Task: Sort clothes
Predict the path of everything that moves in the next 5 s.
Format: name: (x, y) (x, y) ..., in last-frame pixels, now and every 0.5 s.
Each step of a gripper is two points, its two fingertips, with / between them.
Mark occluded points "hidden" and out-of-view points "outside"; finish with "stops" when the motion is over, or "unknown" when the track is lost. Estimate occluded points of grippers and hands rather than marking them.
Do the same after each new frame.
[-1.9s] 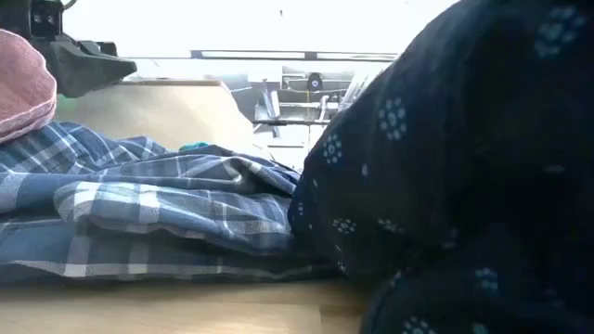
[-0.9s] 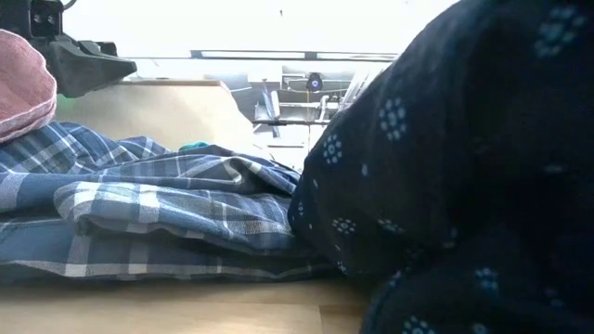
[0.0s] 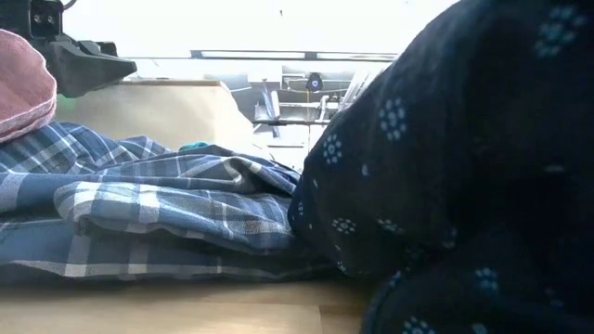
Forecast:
robot's right gripper: (469, 111)/(469, 111) (468, 106)/(468, 106) outside (477, 30)/(477, 30) (477, 167)/(496, 176) (471, 240)/(493, 239) (466, 257)/(472, 256) (466, 199)/(466, 199) (490, 43)/(490, 43) (422, 1)/(422, 1) (429, 119)/(429, 119)

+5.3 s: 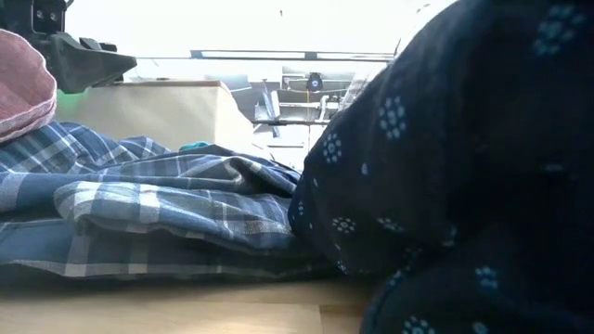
white striped socks: (265, 163) (265, 163) (265, 163) (265, 163) (265, 163) (261, 150) (291, 74) (384, 27) hidden hidden hidden
robot's right gripper: (441, 185)/(441, 185) (444, 185)/(451, 184) (417, 110)/(427, 112) (316, 12)/(318, 26) (280, 142)/(277, 148) (275, 170)/(275, 170) (292, 46)/(292, 46) (395, 26)/(395, 26) (435, 124)/(435, 124) (440, 172)/(444, 171) (394, 102)/(402, 107)

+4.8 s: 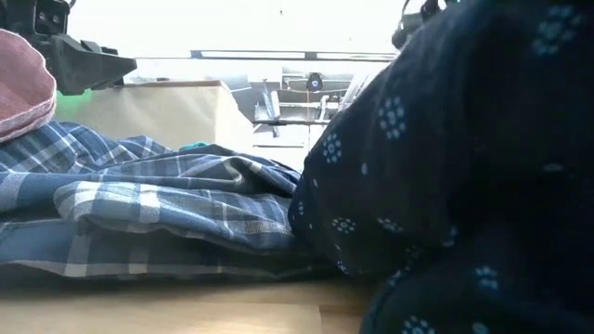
blue plaid garment: (148, 210) (148, 210) (148, 210) (148, 210) (148, 210) (148, 210) (148, 209) (148, 208) hidden hidden (217, 11)
robot's left gripper: (135, 67)/(135, 67) (135, 67)/(135, 67) (134, 27)/(134, 27) (144, 23)/(144, 23) (111, 69)/(111, 69) (162, 132)/(163, 115) (121, 187)/(142, 177) (177, 148)/(178, 147) outside outside outside
robot's right gripper: (423, 130)/(432, 132) (356, 72)/(361, 81) (329, 73)/(331, 85) (329, 66)/(333, 80) (366, 84)/(367, 96) (435, 62)/(427, 71) (444, 26)/(439, 36) (432, 20)/(430, 31) (409, 11)/(410, 21) (401, 8)/(404, 17) (399, 7)/(403, 16)

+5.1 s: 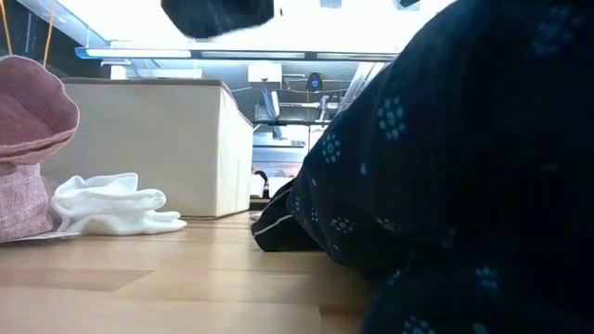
blue plaid garment: (217, 11) (193, 39) (169, 67) hidden hidden hidden hidden hidden hidden hidden hidden
black striped socks: (297, 219) (297, 219) (297, 219) (297, 219) (297, 219) (297, 219) (298, 223) (299, 230) (266, 109) (339, 13) (309, 14)
robot's left gripper: outside outside (191, 22)/(191, 22) (153, 137)/(153, 137) (145, 141)/(154, 139) (179, 72)/(188, 65) (201, 45)/(206, 33) (192, 35)/(194, 21) (184, 19)/(185, 4) (178, 9)/outside (185, 8)/outside
robot's right gripper: (399, 7)/(403, 16) (398, 8)/(403, 17) (389, 14)/(395, 22) (386, 11)/(394, 21) (387, 6)/(392, 18) outside/(415, 9) (332, 122)/(320, 139) (312, 254)/(312, 256) (269, 59)/(269, 60) outside (353, 9)/(353, 9)

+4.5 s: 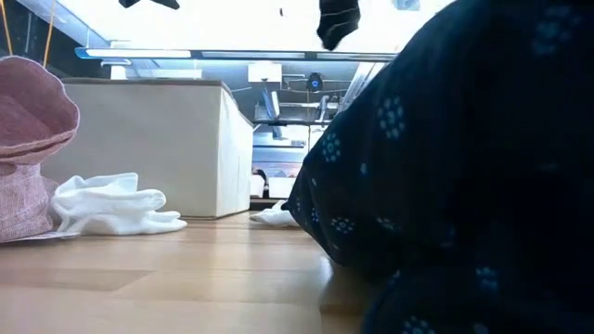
black striped socks: (339, 13) (309, 14) (280, 16) (256, 17) hidden hidden hidden hidden hidden hidden hidden
robot's left gripper: (178, 9)/outside (185, 8)/outside outside outside outside (182, 68)/(182, 67) (173, 135)/(175, 134) (178, 128)/(195, 115) (179, 30)/(183, 8) (170, 8)/outside (170, 5)/outside
robot's right gripper: outside (353, 9)/(353, 9) outside outside outside outside outside (330, 3)/(331, 16) (307, 88)/(306, 98) (305, 196)/(312, 194) (306, 181)/(306, 181)

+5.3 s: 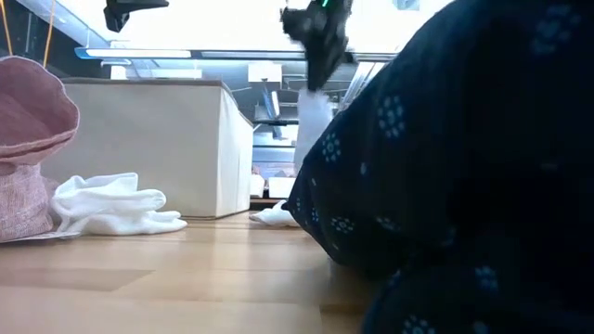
plain white sock: (314, 137) (387, 80) hidden hidden hidden hidden hidden hidden hidden hidden hidden
black striped socks with tag: hidden hidden hidden hidden hidden hidden hidden hidden (270, 53) (251, 13) (251, 9)
robot's left gripper: (171, 6)/outside (182, 24)/outside (200, 27)/(205, 3) (206, 34)/(213, 11) (208, 36)/(214, 14) (208, 36)/(214, 13) (209, 30)/(213, 6) (214, 21)/outside outside (248, 1)/outside outside
robot's right gripper: (317, 99)/(317, 99) (394, 17)/(394, 17) (435, 114)/(435, 114) (464, 138)/(476, 137) (449, 48)/(457, 63) (402, 35)/(394, 61) (343, 190)/(336, 185) (322, 177)/(322, 177) (257, 19)/(257, 20) (254, 4)/(254, 5) outside

